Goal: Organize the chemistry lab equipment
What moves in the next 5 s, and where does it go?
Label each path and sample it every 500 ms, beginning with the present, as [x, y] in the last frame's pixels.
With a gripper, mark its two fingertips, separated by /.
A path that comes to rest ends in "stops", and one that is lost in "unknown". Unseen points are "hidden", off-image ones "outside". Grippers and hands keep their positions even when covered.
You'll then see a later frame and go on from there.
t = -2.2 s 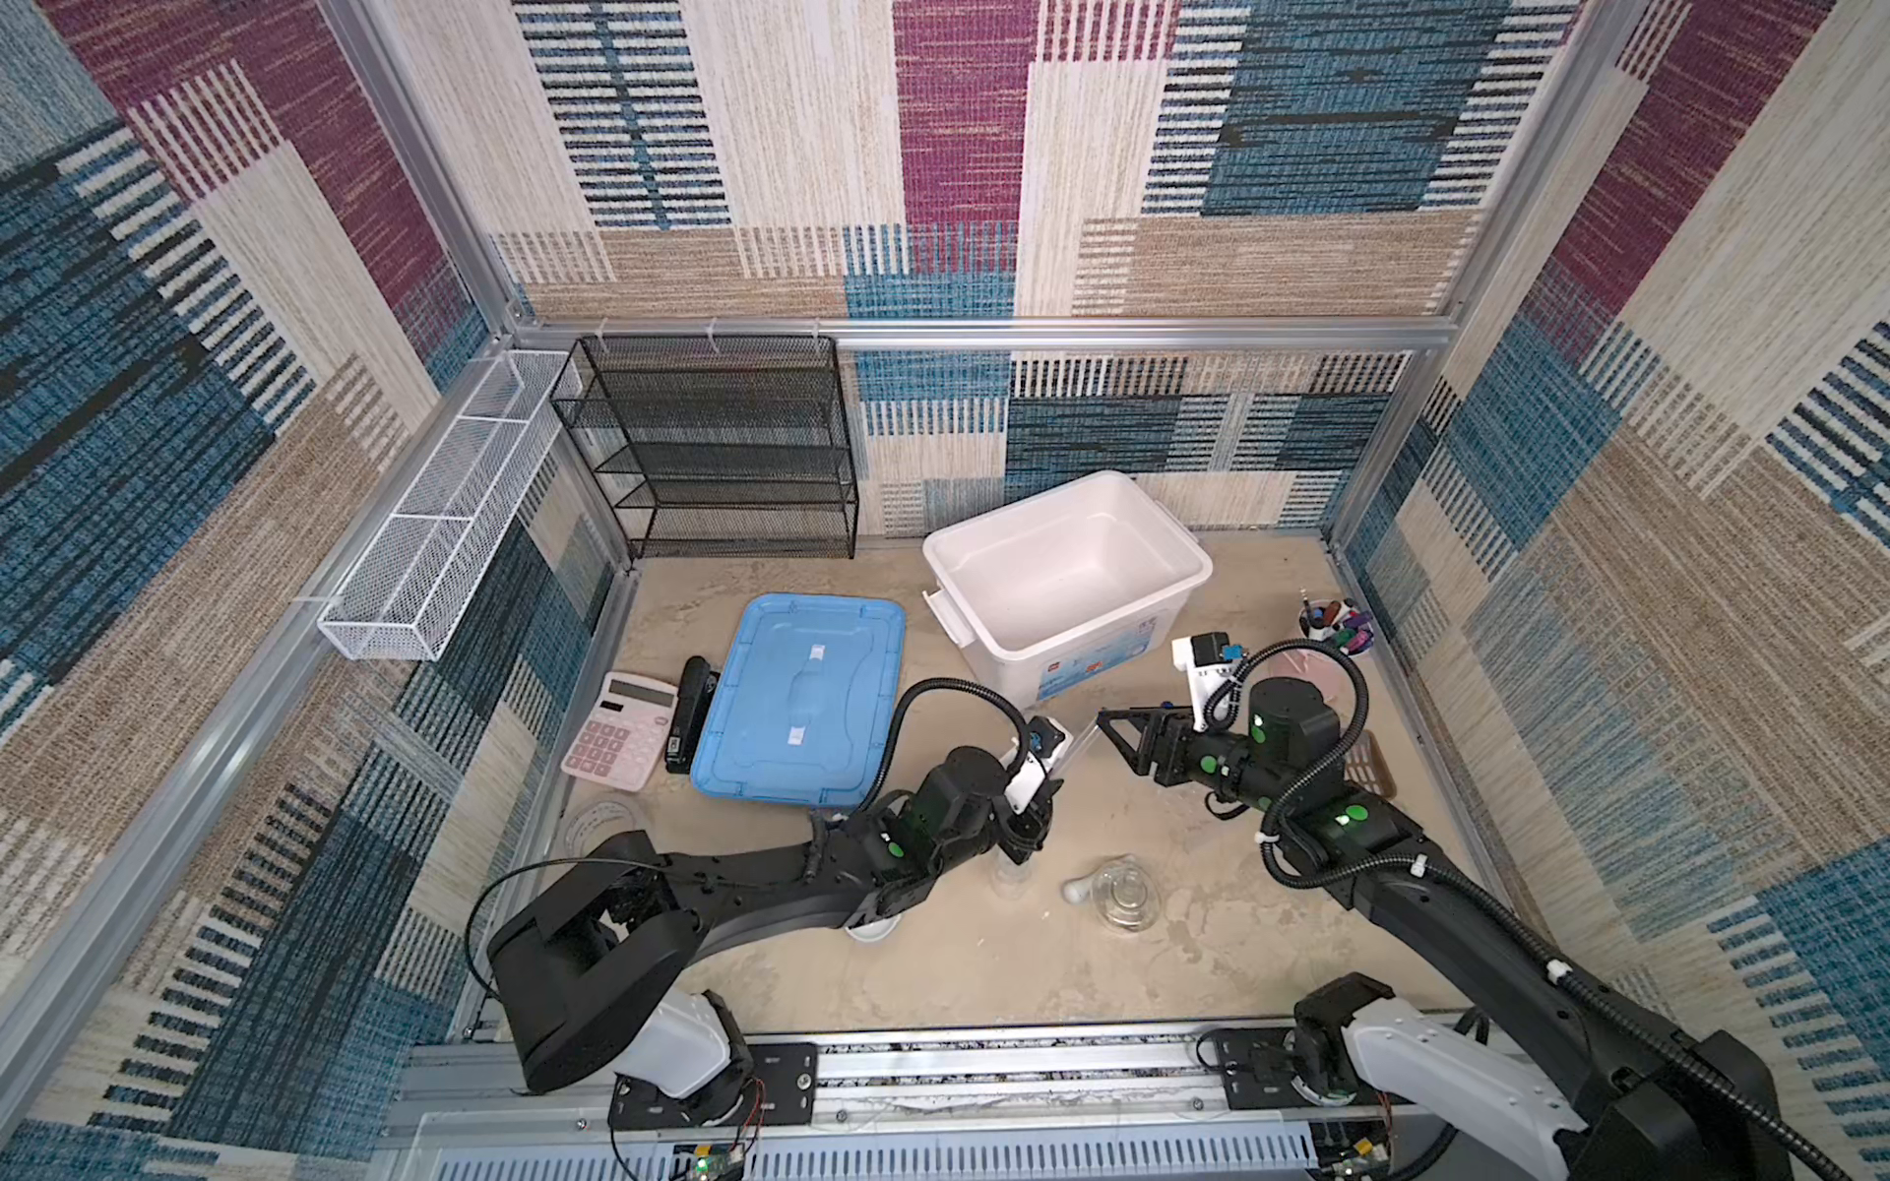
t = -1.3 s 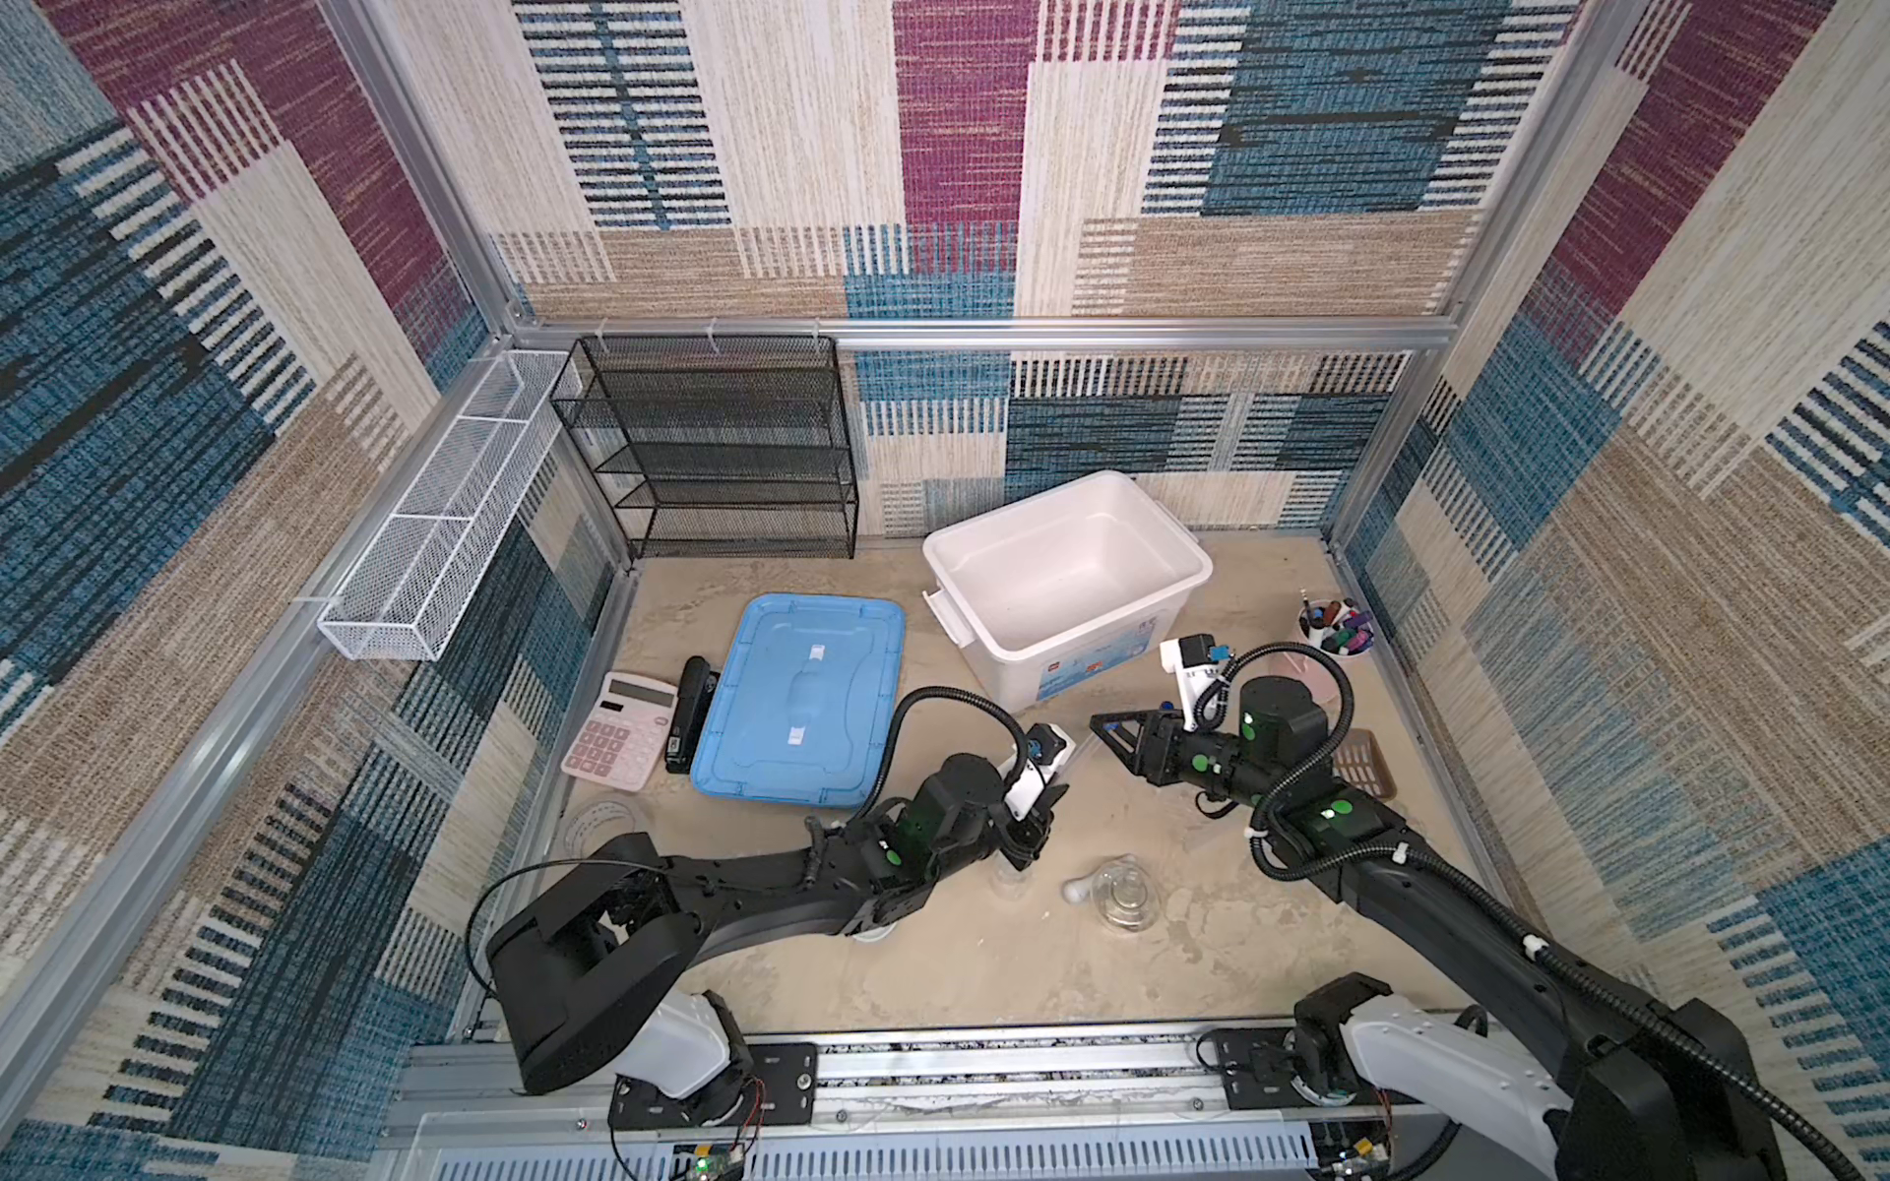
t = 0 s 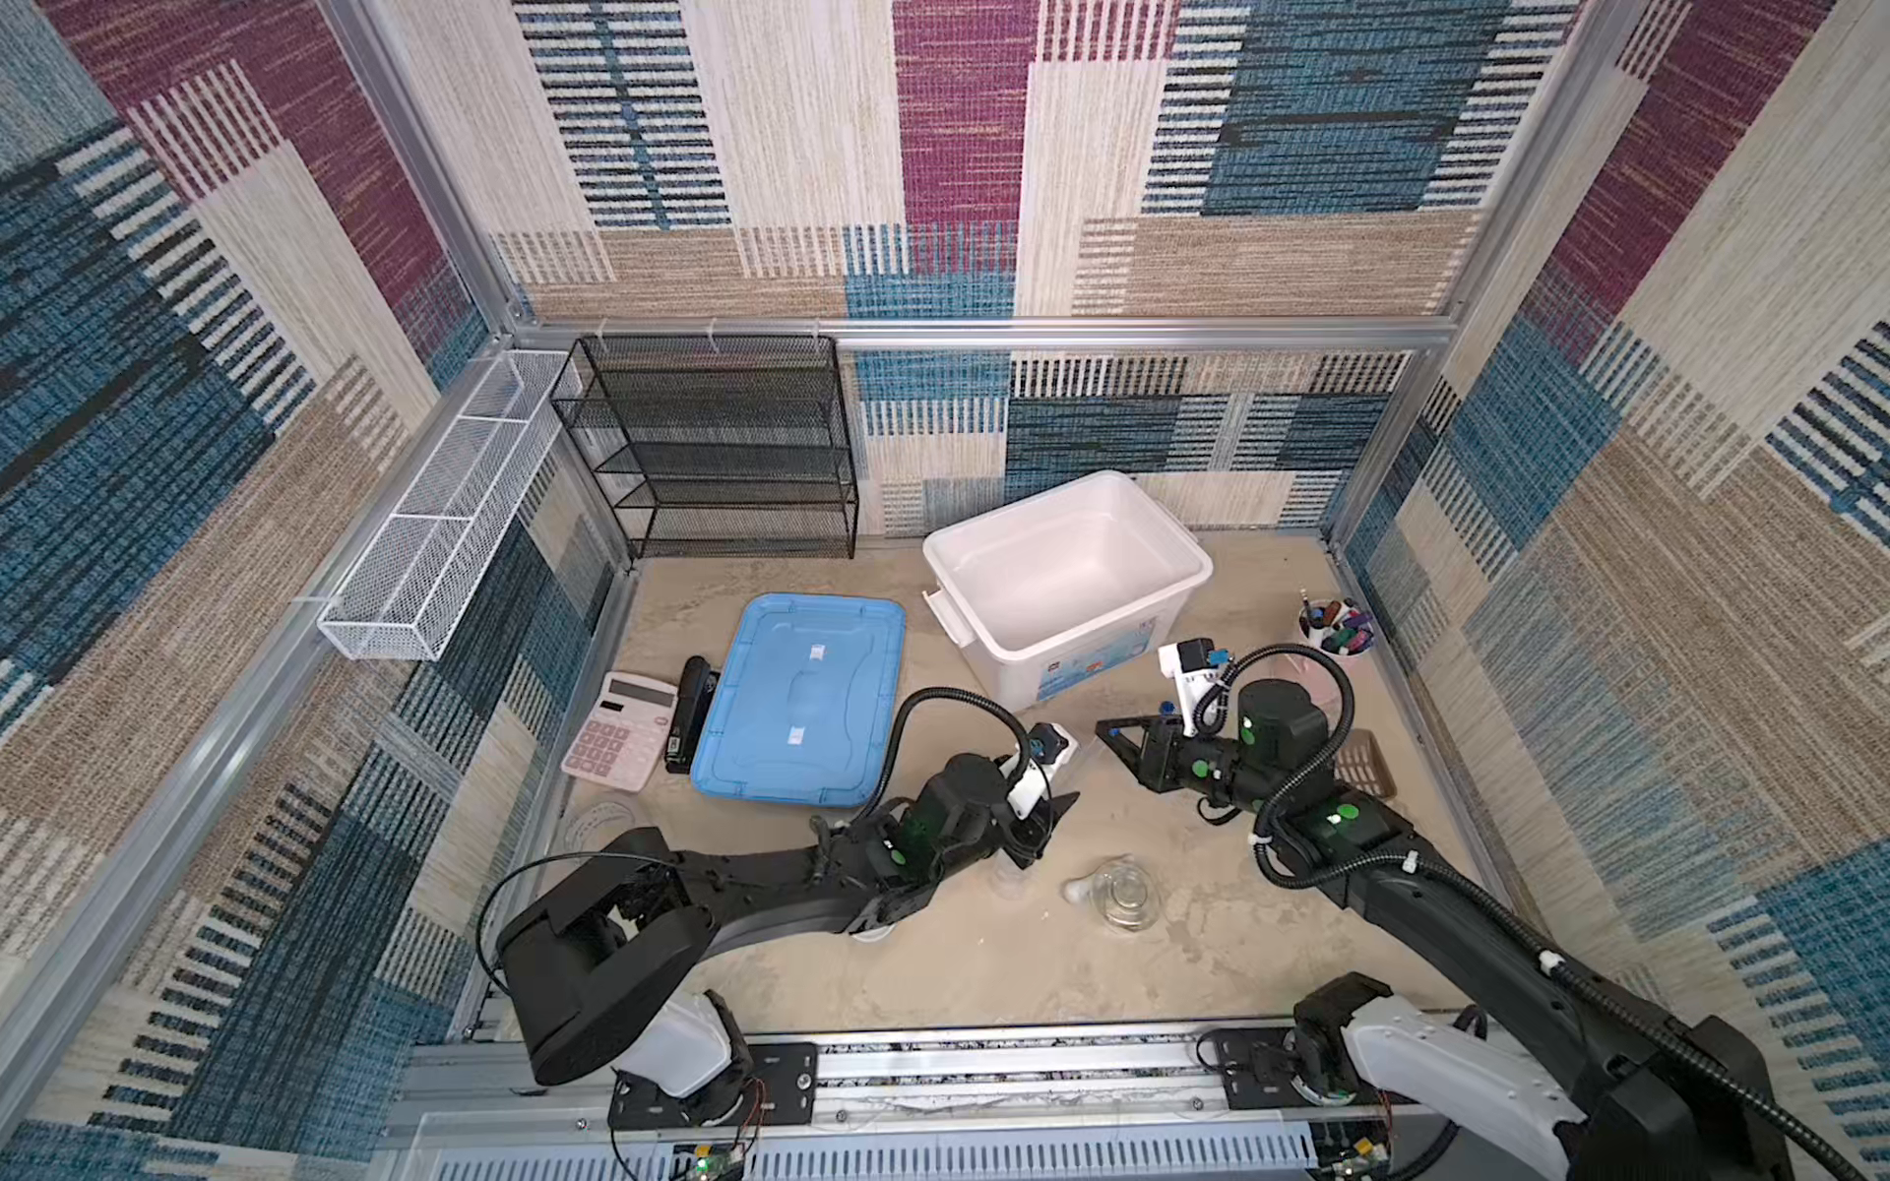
blue-capped test tube: [1084, 750] [1122, 762] [1152, 775] [1181, 789] [1203, 801] [1195, 803] [1192, 804] [1187, 809] hidden hidden hidden
robot's right gripper: [1097, 728]/[1105, 727] [1129, 744]/[1140, 744] [1177, 736]/[1190, 738] [1222, 732]/[1236, 735] [1226, 737]/[1241, 740] [1220, 730]/[1234, 733] [1217, 736]/[1231, 739] [1207, 744]/[1221, 746] [1193, 752]/[1207, 753] [1188, 752]/[1202, 753] [1175, 751]/[1211, 753]

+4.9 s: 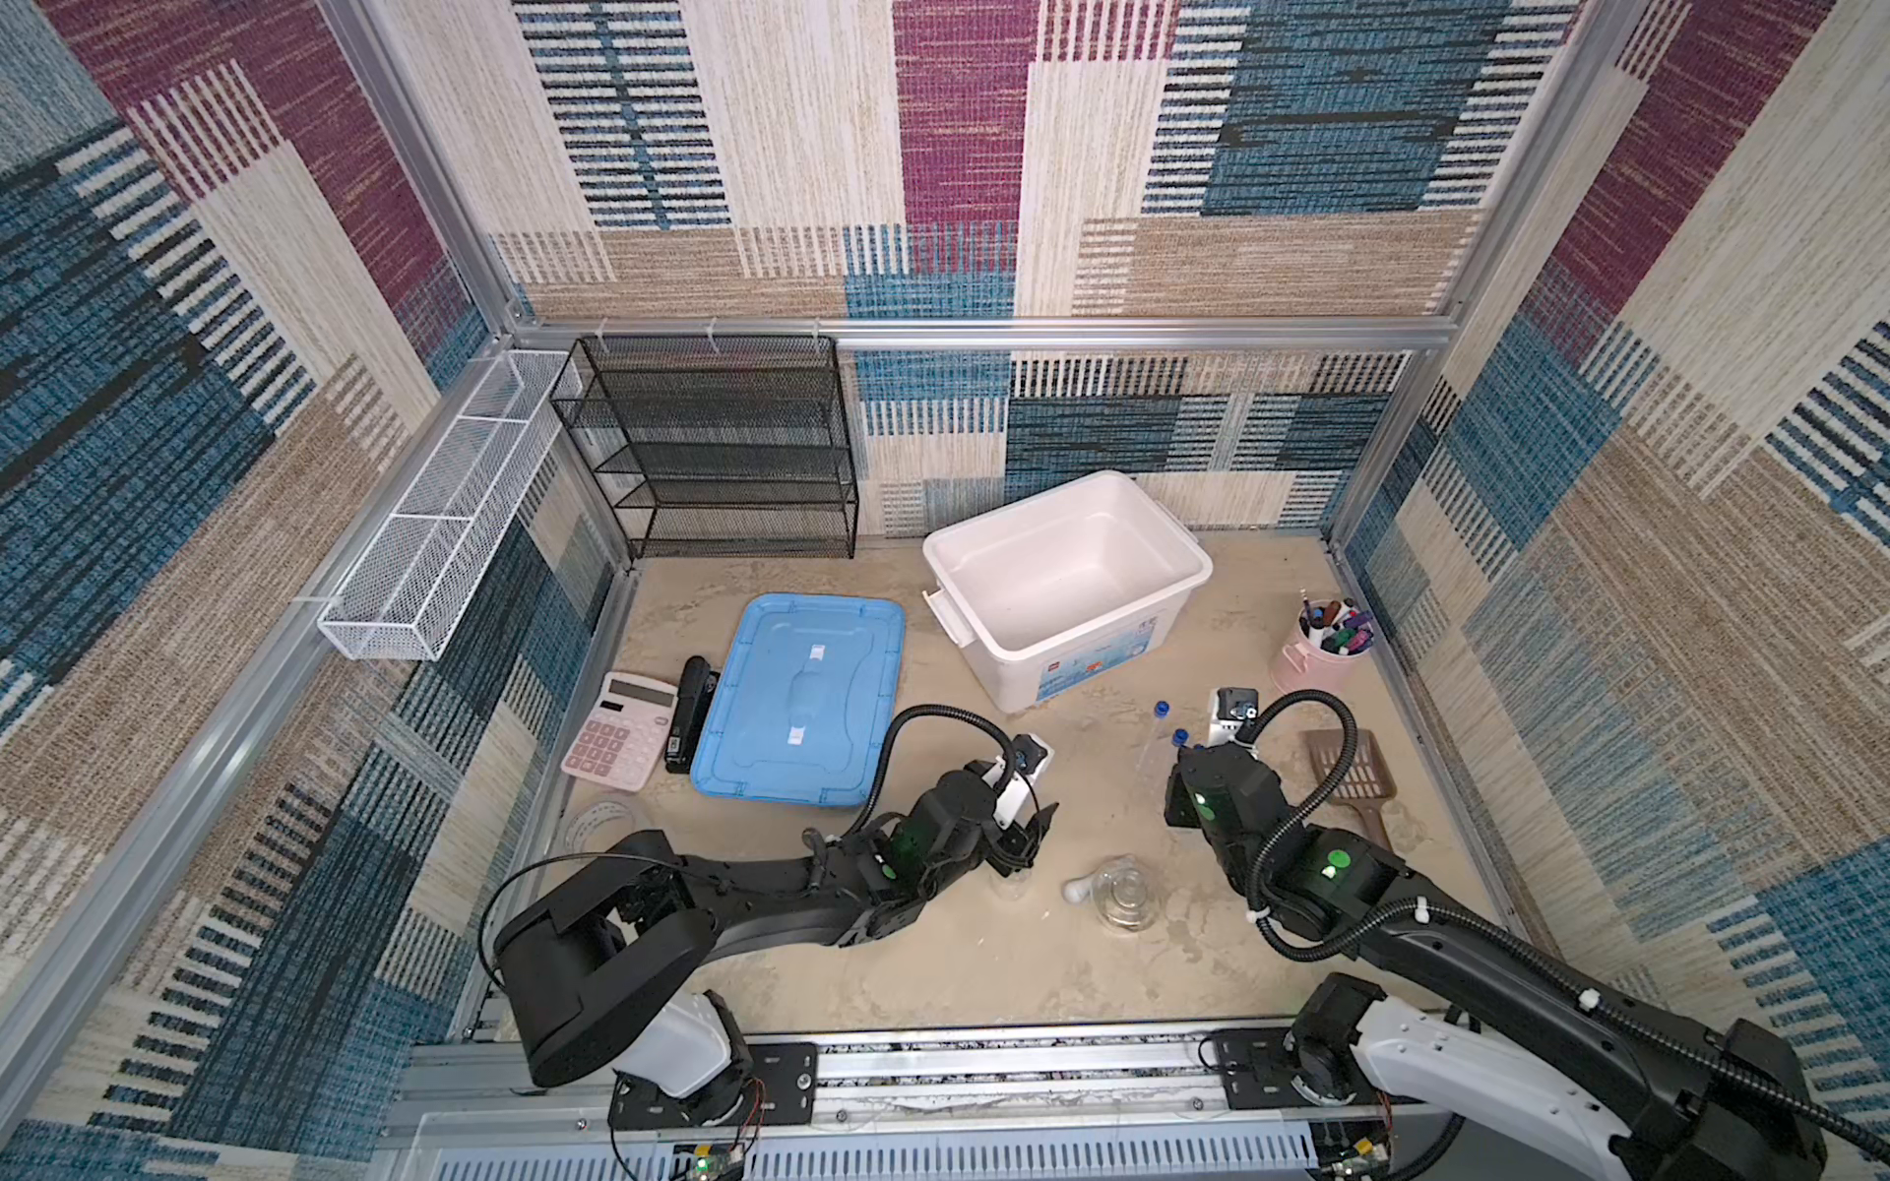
clear glass flask: [1125, 892] [1125, 892] [1125, 892] [1125, 892] [1125, 892] [1125, 892] [1125, 892] [1125, 892] [1125, 890] [1121, 879] [1113, 852]
robot's left gripper: [1015, 770]/[1055, 806] [1007, 769]/[1053, 810] [985, 756]/[1045, 802] [968, 760]/[1030, 804] [961, 762]/[1023, 806] [959, 764]/[1022, 808] [958, 766]/[1021, 809] [958, 766]/[1021, 809] [958, 766]/[1021, 809] [958, 766]/[1021, 809] [949, 745]/[1018, 786]
robot's right gripper: [1180, 751]/[1207, 753] [1169, 735]/[1222, 738] [1143, 744]/[1196, 744] [1125, 839]/[1174, 840] [1120, 878]/[1160, 881] [1112, 880]/[1147, 881] [1116, 875]/[1143, 875] [1118, 877]/[1139, 877] [1117, 877]/[1137, 875] [1112, 864]/[1132, 863] [1105, 835]/[1126, 834]

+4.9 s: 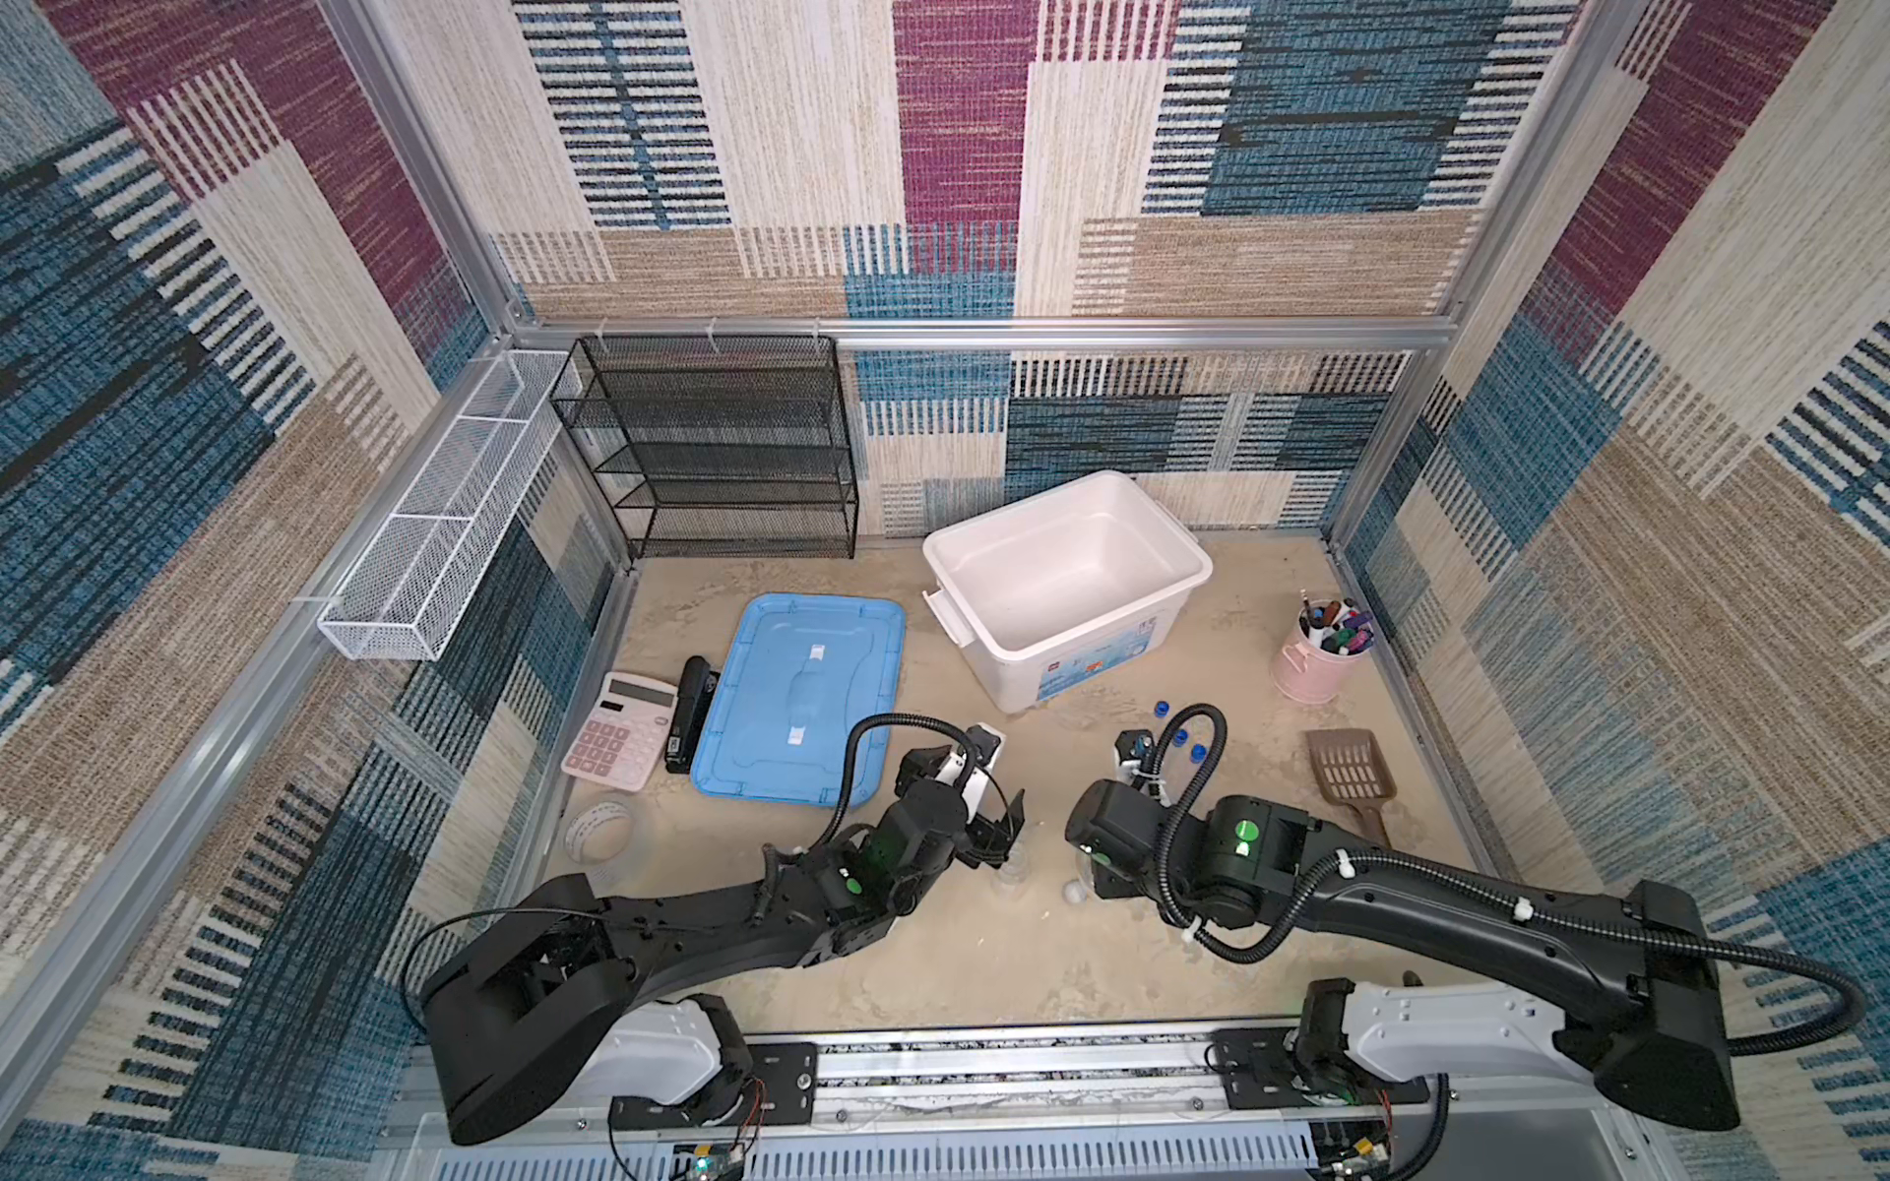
clear glass flask: [1116, 865] [1101, 800] hidden hidden [1010, 570] [1000, 582] [995, 593] stops
robot's left gripper: [951, 751]/[1020, 793] [917, 689]/[994, 721] [900, 637]/[975, 653] [884, 643]/[956, 652] [865, 658]/[937, 664] [856, 671]/[927, 676] [853, 681]/[923, 686] [852, 689]/[921, 694] stops
robot's right gripper: [1106, 844]/[1127, 843] [1097, 775]/[1118, 774] [1089, 648]/[1110, 646] [1049, 552]/[1068, 547] [1002, 543]/[1018, 537] [993, 558]/[1009, 552] [982, 568]/[996, 563] [974, 578]/[988, 572] [972, 587]/[985, 581] [966, 592]/[984, 584] [954, 568]/[996, 552]

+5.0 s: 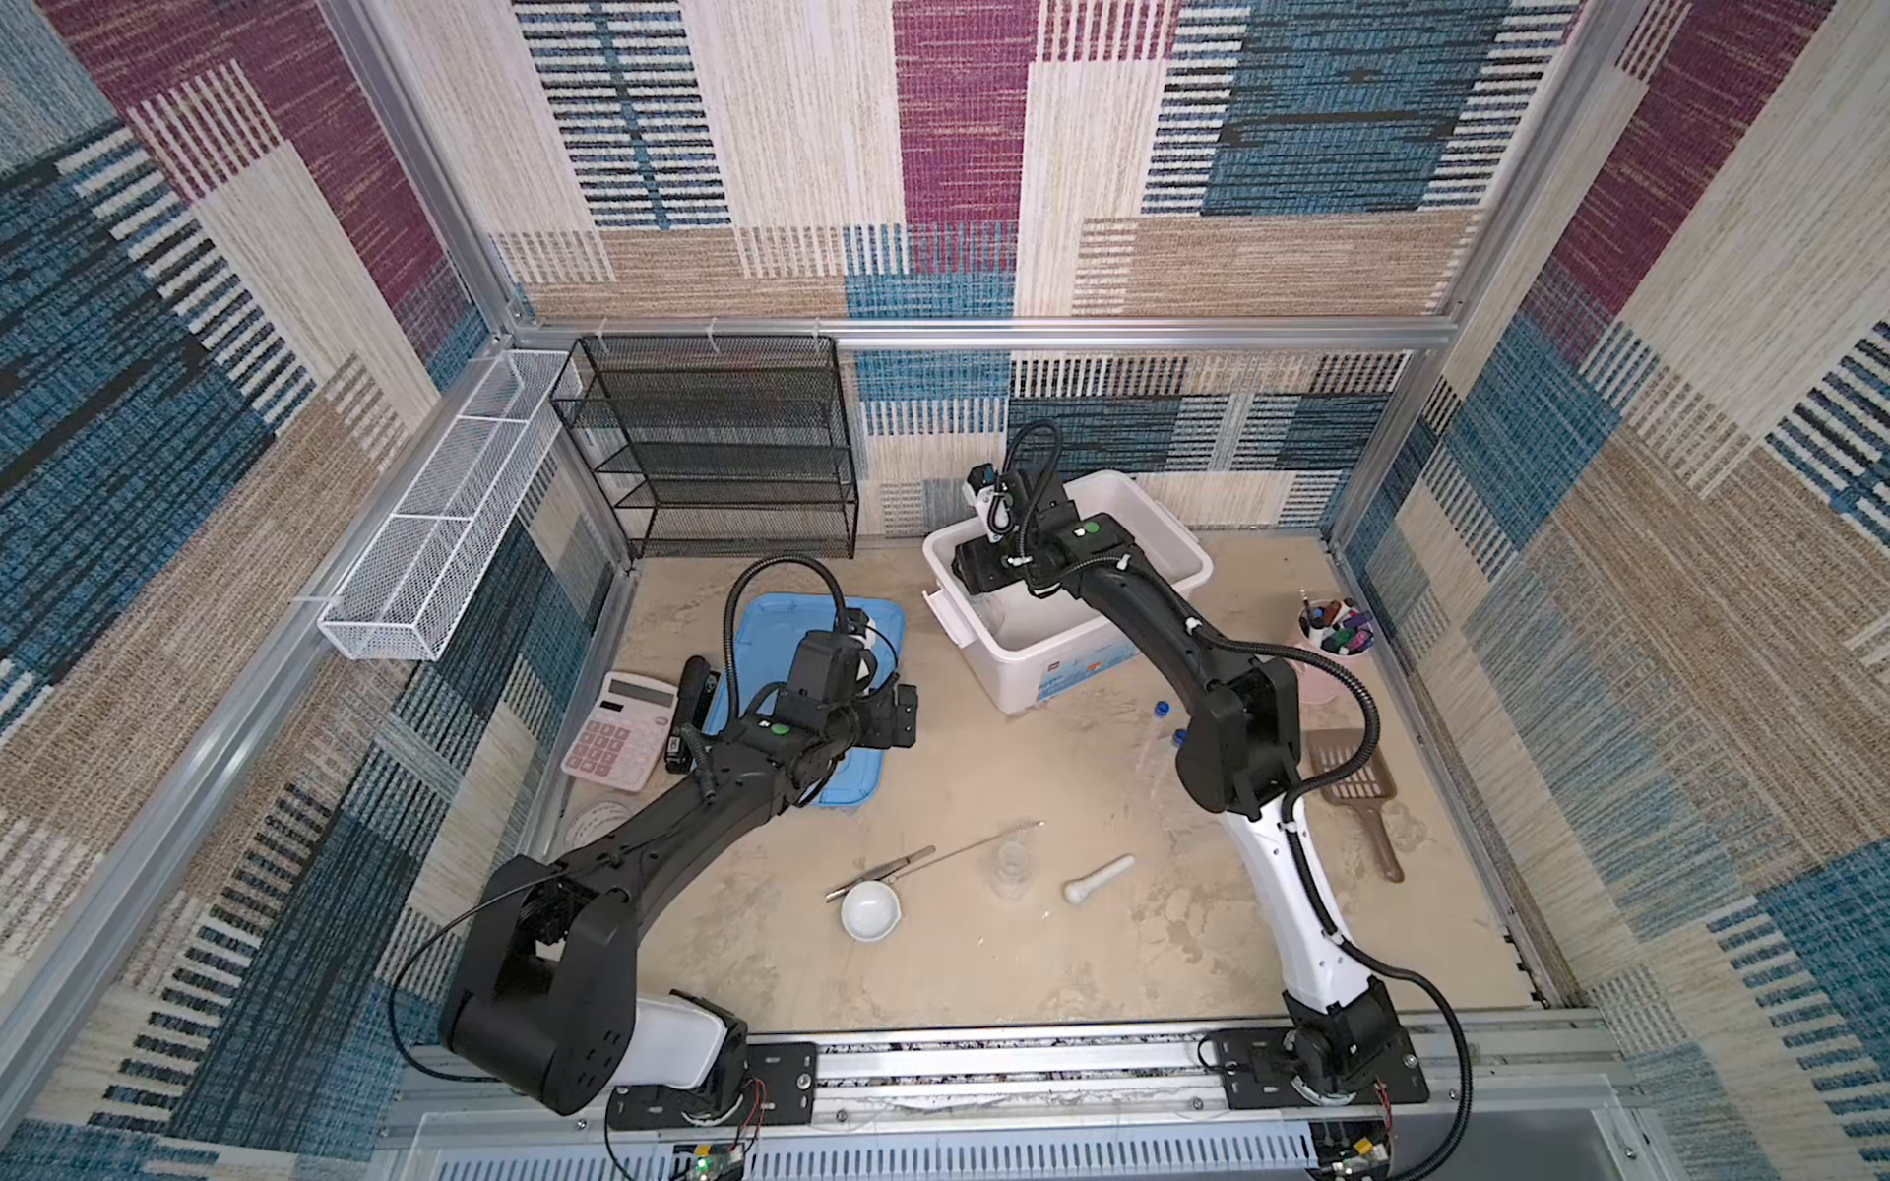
robot's left gripper: [844, 696]/[914, 701] [829, 710]/[902, 714] [811, 737]/[886, 738] [799, 775]/[874, 774] [792, 801]/[867, 796] [790, 814]/[865, 809] [790, 813]/[865, 808] [791, 813]/[865, 808] [793, 813]/[868, 809] stops
robot's right gripper: [954, 568]/[996, 552] [979, 565]/[1042, 541] [1006, 664]/[1070, 630] [992, 819]/[1037, 778] [992, 864]/[1028, 831] [1000, 871]/[1031, 843] [1000, 870]/[1026, 848] [1007, 868]/[1027, 850] [1004, 850]/[1026, 831] [1004, 784]/[1027, 767] [1030, 662]/[1055, 648]

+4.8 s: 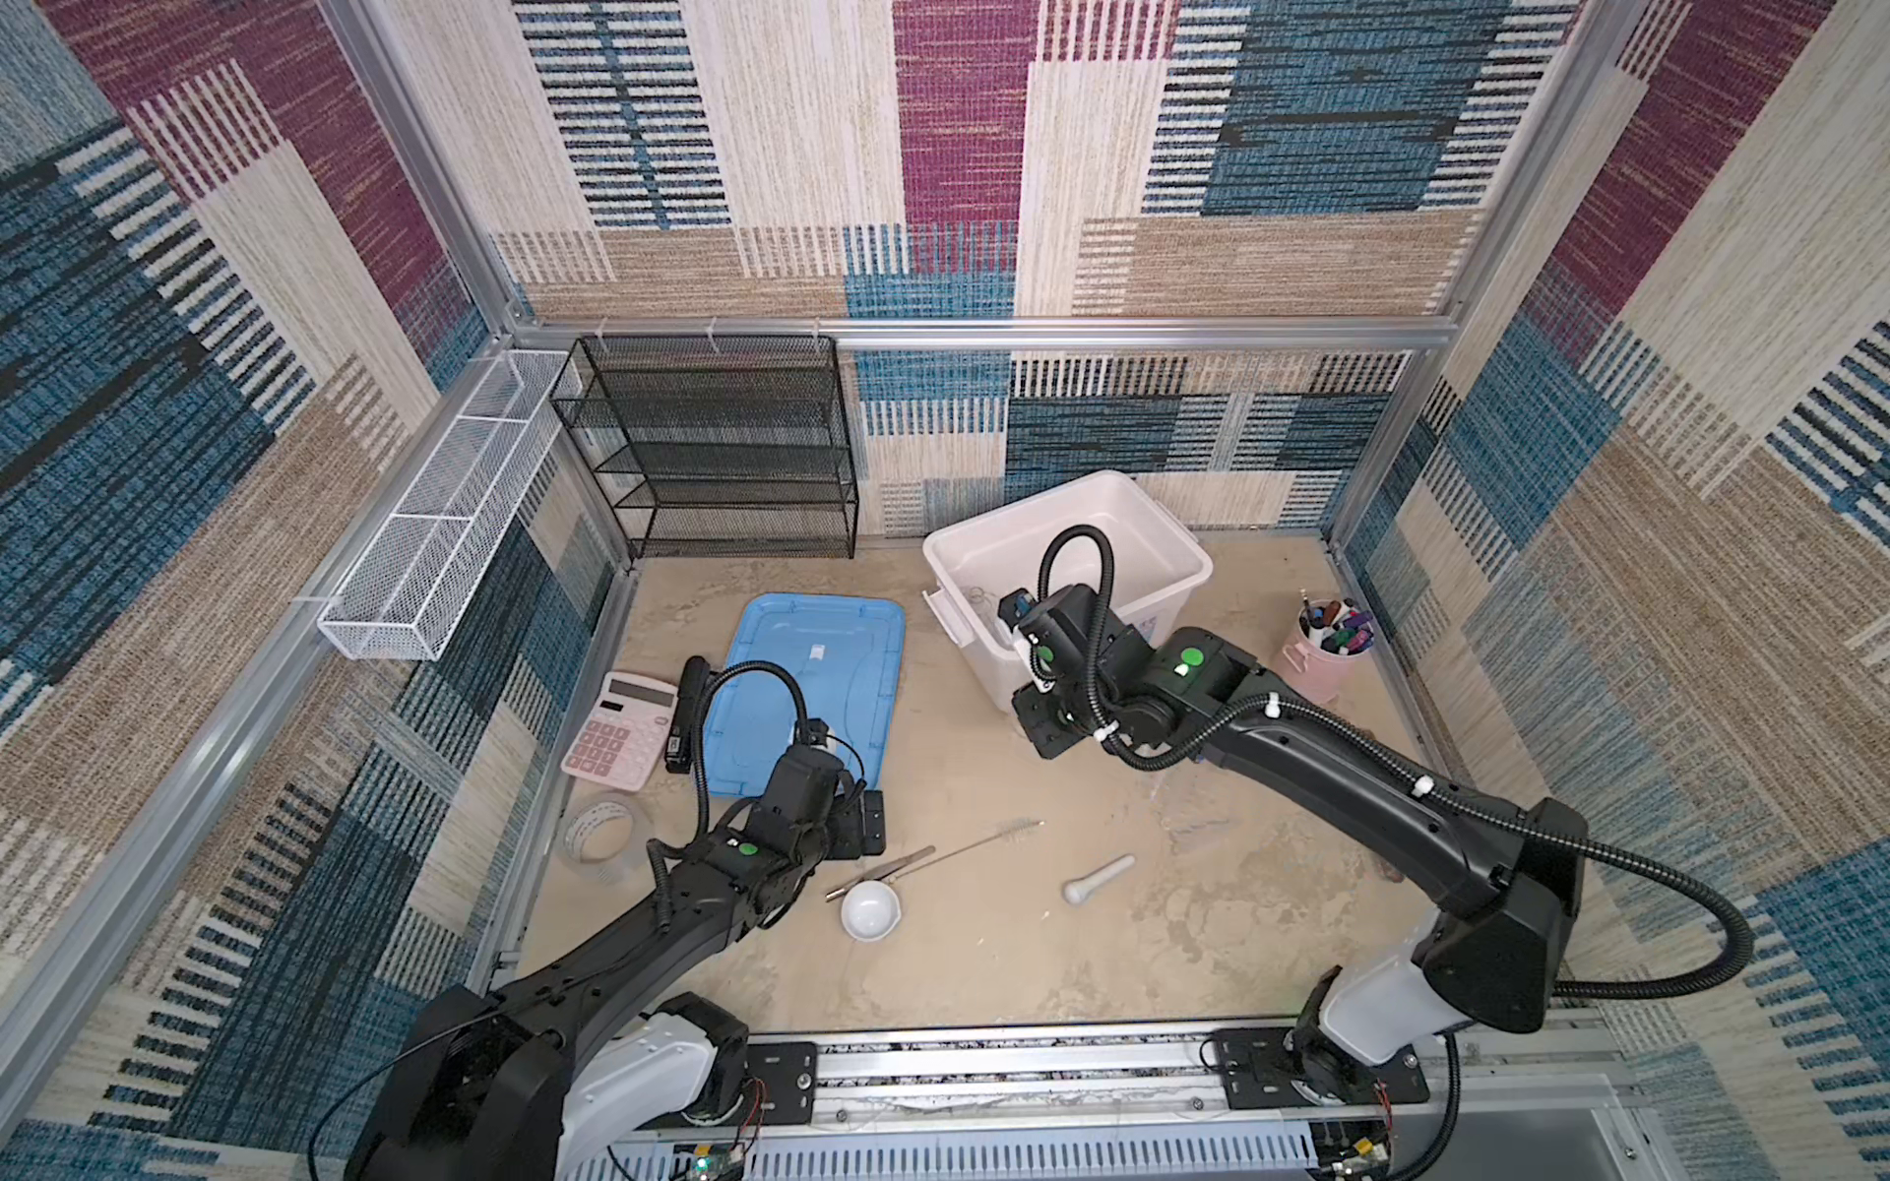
robot's left gripper: [806, 809]/[879, 807] [811, 809]/[884, 808] [819, 808]/[892, 808] [822, 814]/[894, 813] [823, 816]/[895, 815] [824, 820]/[895, 819] [826, 821]/[898, 820] [827, 820]/[899, 820] [827, 821]/[899, 820] [831, 821]/[902, 821] [850, 808]/[920, 817]
robot's right gripper: [1021, 713]/[1046, 698] [1031, 604]/[1056, 592] [1003, 575]/[1025, 563] [996, 604]/[1015, 594] [997, 629]/[1016, 620] [988, 619]/[1005, 610] [987, 628]/[1004, 619] [985, 631]/[1002, 622] [979, 634]/[1004, 621] [974, 623]/[1013, 603] [972, 610]/[1029, 582]

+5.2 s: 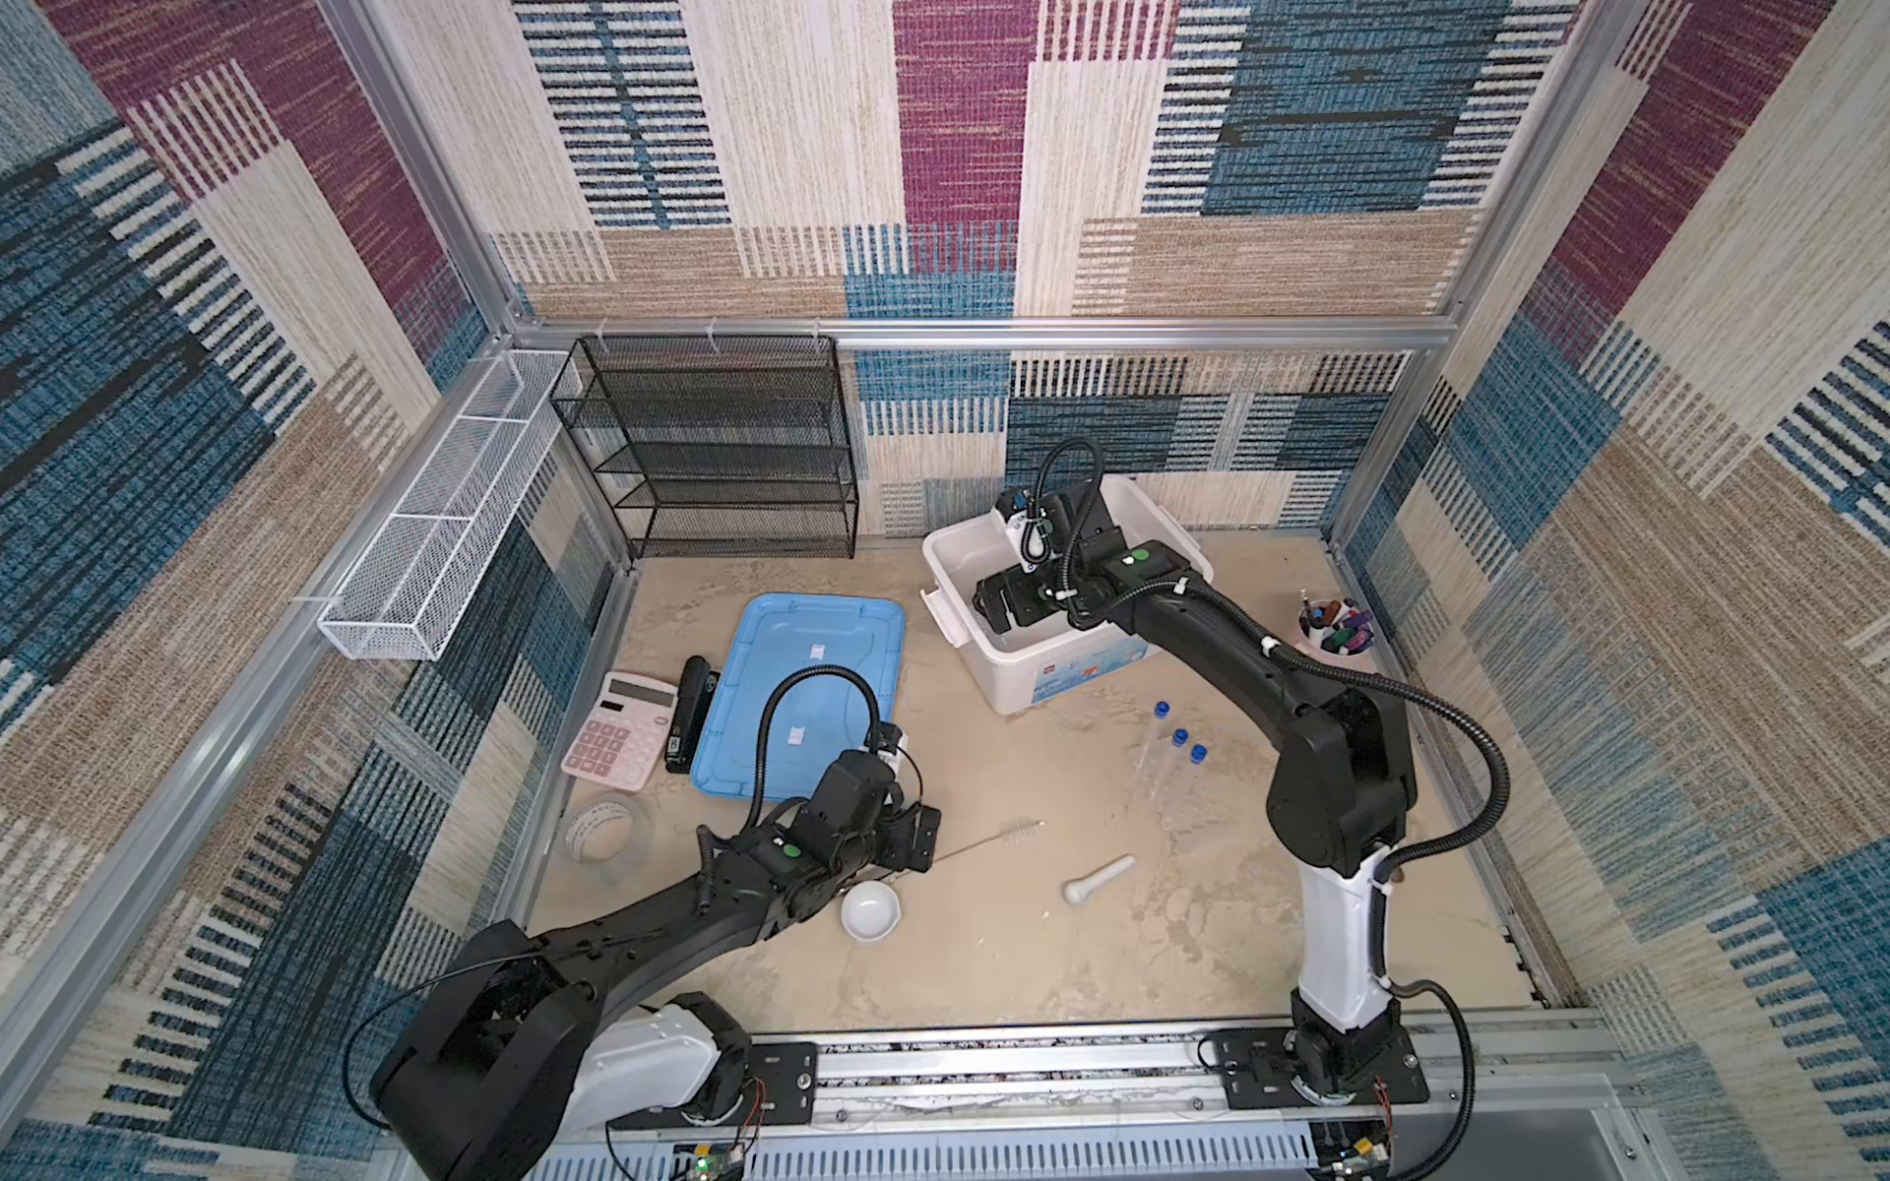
robot's left gripper: [867, 799]/[938, 819] [956, 807]/[1016, 851] [1045, 829]/[1091, 877] [1069, 846]/[1106, 889] [1080, 852]/[1110, 888] [1090, 857]/[1111, 883] [1094, 865]/[1103, 877] [1082, 868]/[1090, 877] [1066, 858]/[1074, 868] [1047, 811]/[1056, 821] [1001, 727]/[1012, 735]
robot's right gripper: [976, 602]/[1035, 575] [1018, 590]/[1084, 564] [1114, 581]/[1186, 569] [1136, 578]/[1209, 571] [1148, 580]/[1221, 575] [1162, 579]/[1233, 578] [1159, 568]/[1226, 570] [1154, 568]/[1219, 571] [1152, 568]/[1206, 570] [1150, 576]/[1189, 576] [1149, 598]/[1183, 598]

